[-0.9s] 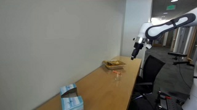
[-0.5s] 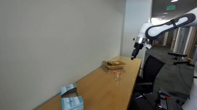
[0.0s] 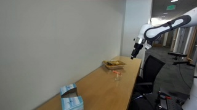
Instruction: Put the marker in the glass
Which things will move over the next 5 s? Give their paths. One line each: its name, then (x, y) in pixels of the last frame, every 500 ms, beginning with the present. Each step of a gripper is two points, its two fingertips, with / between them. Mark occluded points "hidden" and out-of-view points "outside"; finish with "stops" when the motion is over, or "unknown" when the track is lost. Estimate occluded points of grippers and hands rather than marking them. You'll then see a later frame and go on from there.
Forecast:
orange marker: (117, 72) (117, 72) (117, 72) (117, 72) (117, 72) (116, 72) (114, 67) (113, 65) (116, 67) (116, 67) (117, 68)
gripper: (134, 58)/(132, 59) (129, 61)/(126, 62) (121, 66)/(117, 67) (117, 70)/(114, 71) (116, 72)/(114, 73) (114, 71)/(114, 72) (113, 67)/(112, 68) (110, 64)/(110, 64) (113, 64)/(113, 64) (114, 64)/(114, 64) (115, 66)/(115, 66)

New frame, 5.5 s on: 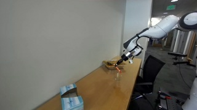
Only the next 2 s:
orange marker: (118, 69) (118, 71) (118, 73) stops
gripper: (116, 66)/(115, 66) (117, 68)/(116, 68) (118, 67)/(117, 68) (123, 66)/(121, 68) (123, 61)/(122, 64)

